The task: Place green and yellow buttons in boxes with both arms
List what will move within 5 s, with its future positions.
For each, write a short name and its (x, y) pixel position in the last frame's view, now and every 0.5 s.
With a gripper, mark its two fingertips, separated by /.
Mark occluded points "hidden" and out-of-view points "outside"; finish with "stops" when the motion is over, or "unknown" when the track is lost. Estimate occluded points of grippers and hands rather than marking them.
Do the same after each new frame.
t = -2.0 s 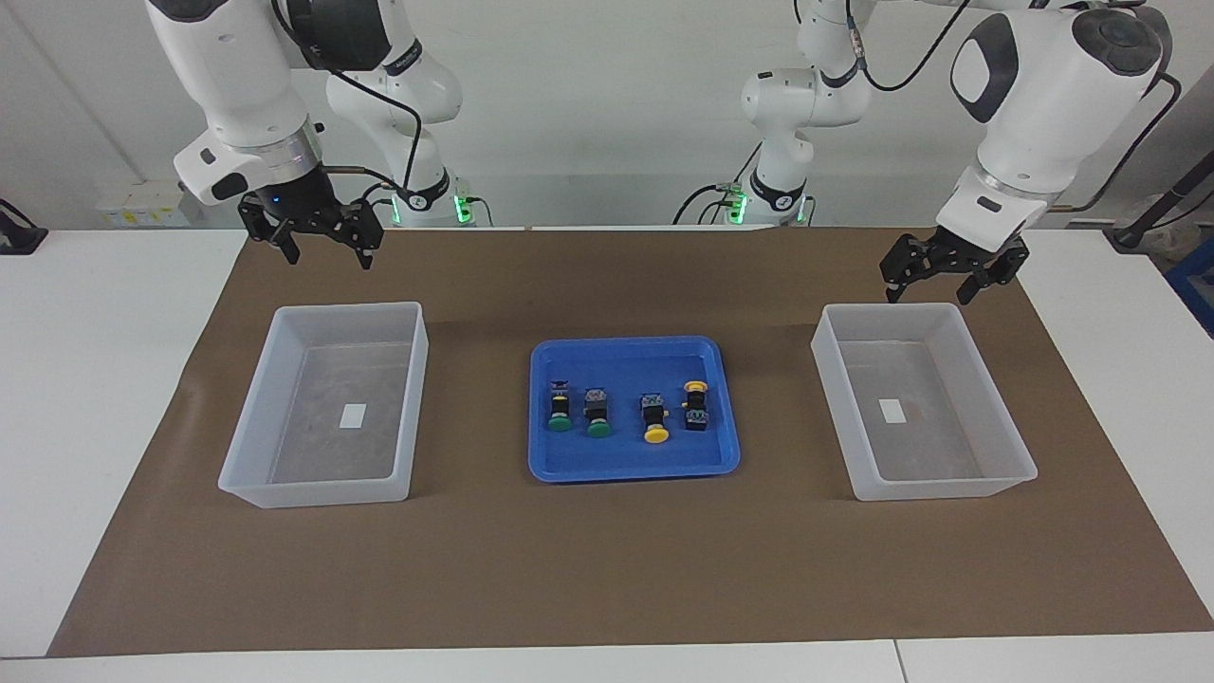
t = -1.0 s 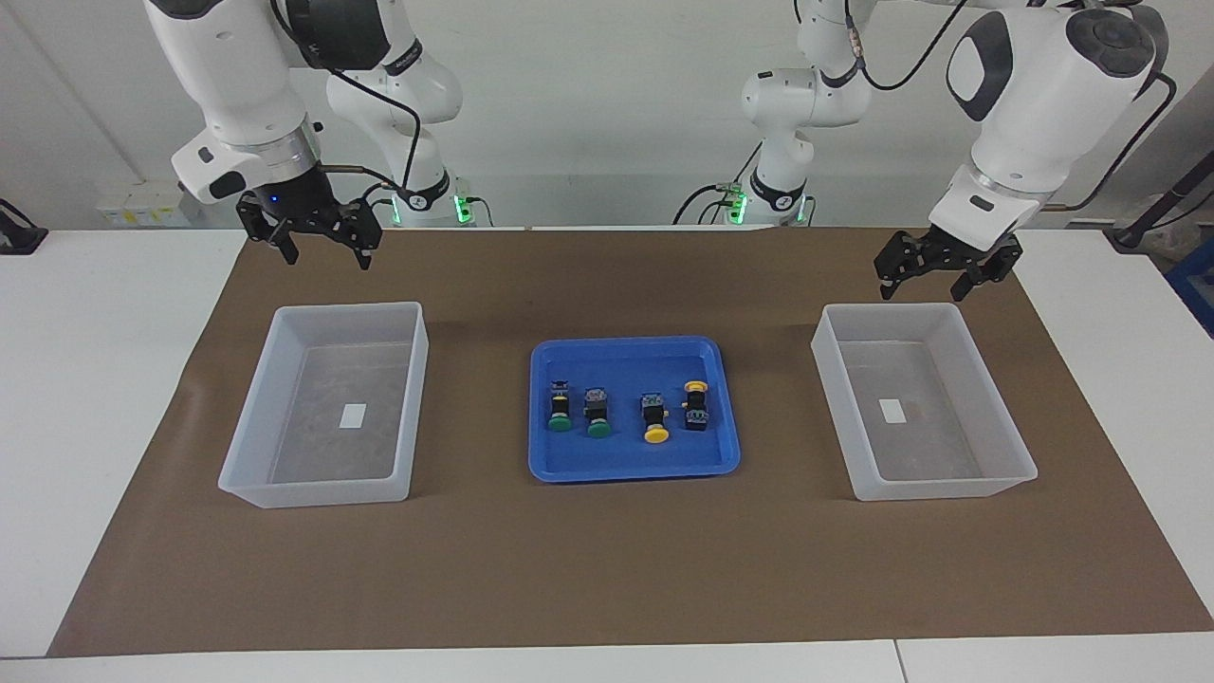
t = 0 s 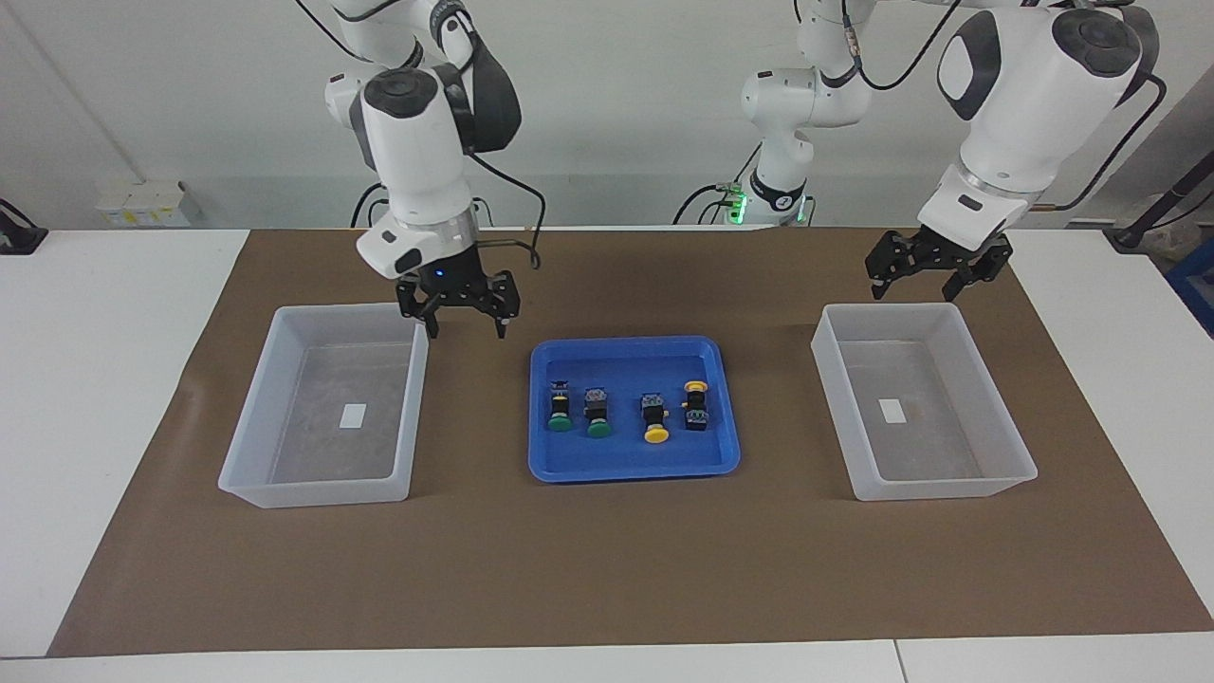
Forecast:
green push button: (560, 408) (560, 408) (560, 408) (560, 408) (560, 408) (561, 408) (522, 398) (457, 392) (394, 386) (348, 394) (330, 415)
robot's left gripper: (881, 294)/(946, 295) (838, 304)/(902, 303) (783, 341)/(845, 339) (751, 373)/(808, 373) (703, 392)/(758, 393) (677, 404)/(729, 406) (678, 411)/(726, 414) (672, 410)/(718, 413) (668, 408)/(709, 412) (678, 412)/(701, 413) (684, 415)/(708, 416)
robot's right gripper: (438, 335)/(500, 335) (501, 371)/(558, 369) (523, 392)/(573, 388) (536, 402)/(579, 400) (545, 406)/(576, 405) (553, 406)/(570, 406) (523, 396)/(542, 397) (455, 383)/(474, 386) (379, 377)/(399, 379) (339, 386)/(359, 386) (322, 413)/(342, 412)

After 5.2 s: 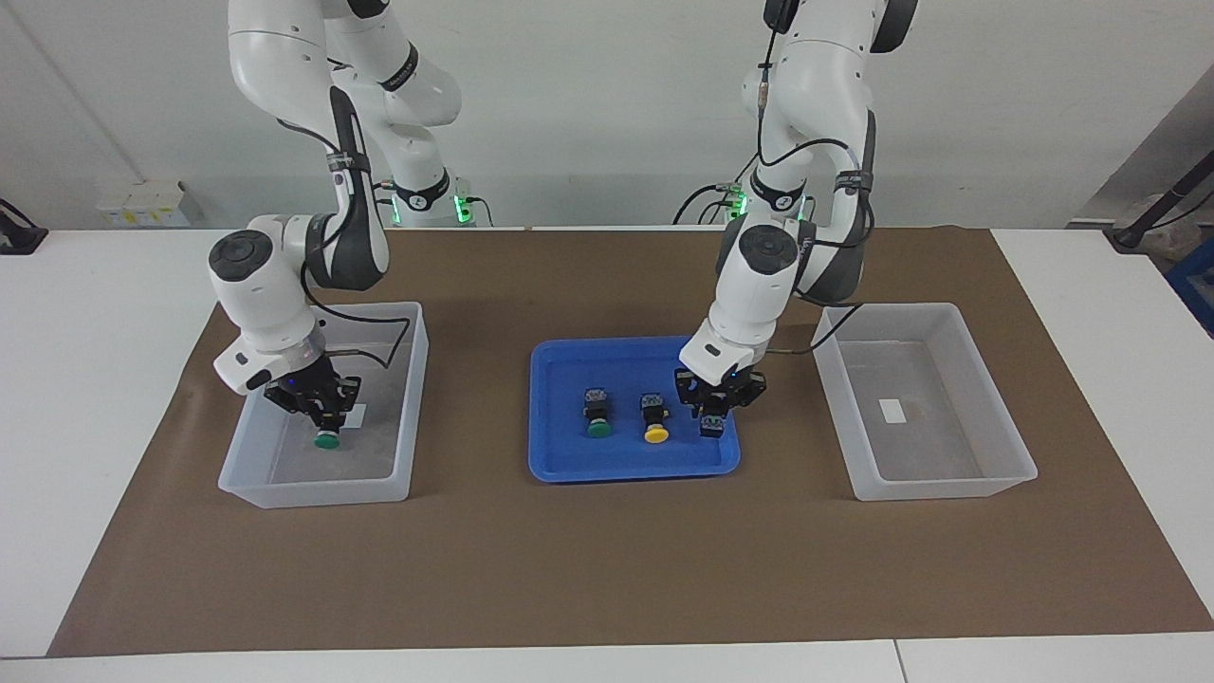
green push button: (598, 412) (598, 412) (598, 412) (598, 412) (598, 412) (598, 412) (598, 412) (598, 412) (598, 412) (594, 413) (548, 410)
yellow push button: (711, 412) (799, 412) (877, 409) (914, 408) (912, 408) (896, 413) stops
robot's left gripper: (696, 416)/(720, 417) (774, 414)/(801, 412) (863, 412)/(888, 408) (903, 408)/(928, 405) (887, 413)/(910, 410) (880, 412)/(911, 408) (873, 406)/(917, 402) (797, 396)/(841, 390) (715, 398)/(753, 392) (677, 418)/(712, 411) (673, 418)/(707, 411)
robot's right gripper: (321, 422)/(339, 422) (313, 427)/(343, 427) (288, 402)/(347, 402) (369, 387)/(431, 383) (475, 383)/(533, 374) (521, 398)/(576, 388) (545, 403)/(598, 393) (561, 413)/(612, 403) (569, 409)/(620, 399) (580, 415)/(604, 411) (546, 410)/(570, 408)

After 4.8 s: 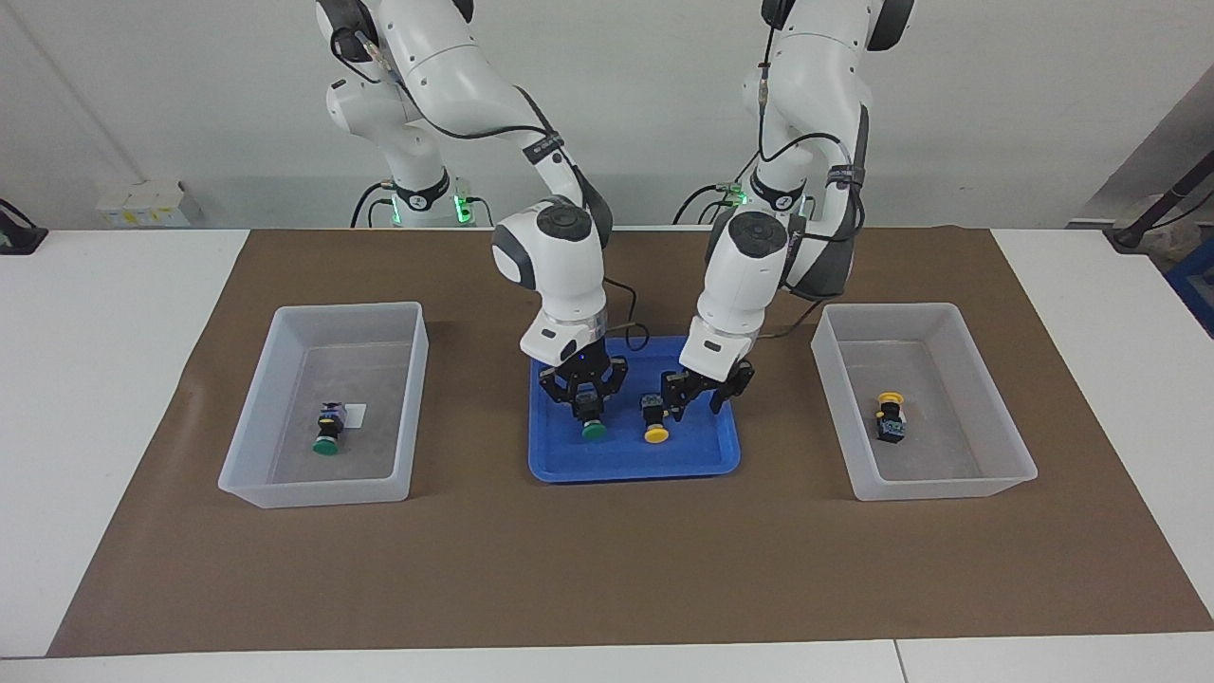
green push button: (590, 414) (493, 404) (401, 389) (362, 387) (358, 417) (356, 430) stops
yellow push button: (654, 417) (654, 417) (654, 417) (649, 417) (647, 418) (645, 419) (649, 421) (678, 426) (771, 420) (893, 404) (951, 399)
robot's left gripper: (677, 419)/(712, 412) (657, 415)/(691, 408) (639, 416)/(672, 411) (629, 419)/(661, 416) (633, 422)/(658, 420) (634, 422)/(656, 421) (637, 423)/(659, 422) (658, 429)/(680, 427) (761, 418)/(785, 414) (888, 398)/(914, 395) (950, 397)/(976, 396)
robot's right gripper: (576, 415)/(598, 411) (485, 401)/(511, 401) (391, 383)/(417, 384) (351, 380)/(377, 381) (356, 418)/(380, 418) (342, 425)/(368, 425) (315, 416)/(373, 417) (283, 364)/(347, 369) (282, 303)/(351, 306) (292, 265)/(362, 269) (295, 258)/(364, 262)

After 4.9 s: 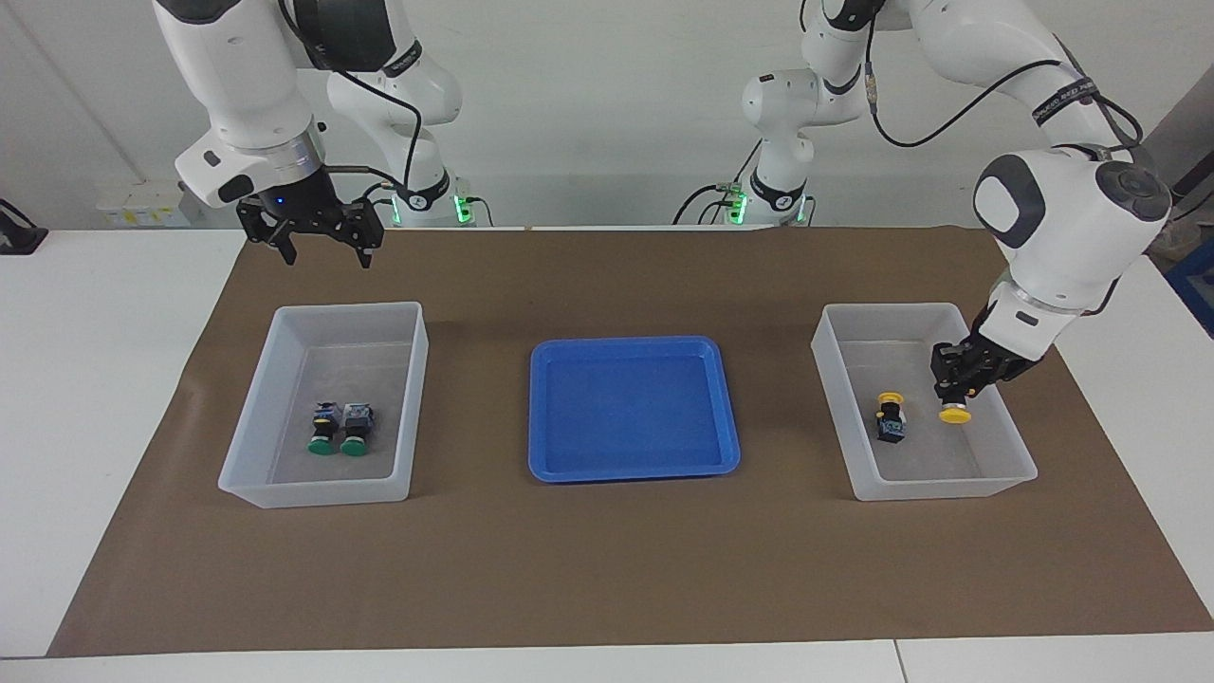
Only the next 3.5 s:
yellow push button: (952, 398) (947, 402) (952, 408) (941, 421) stops
robot's left gripper: (943, 393)/(969, 392) (938, 399)/(963, 398) (944, 406)/(967, 404) (936, 408)/(961, 405) (932, 403)/(973, 401) (908, 382)/(952, 379) (866, 346)/(912, 346) (865, 306)/(916, 306)

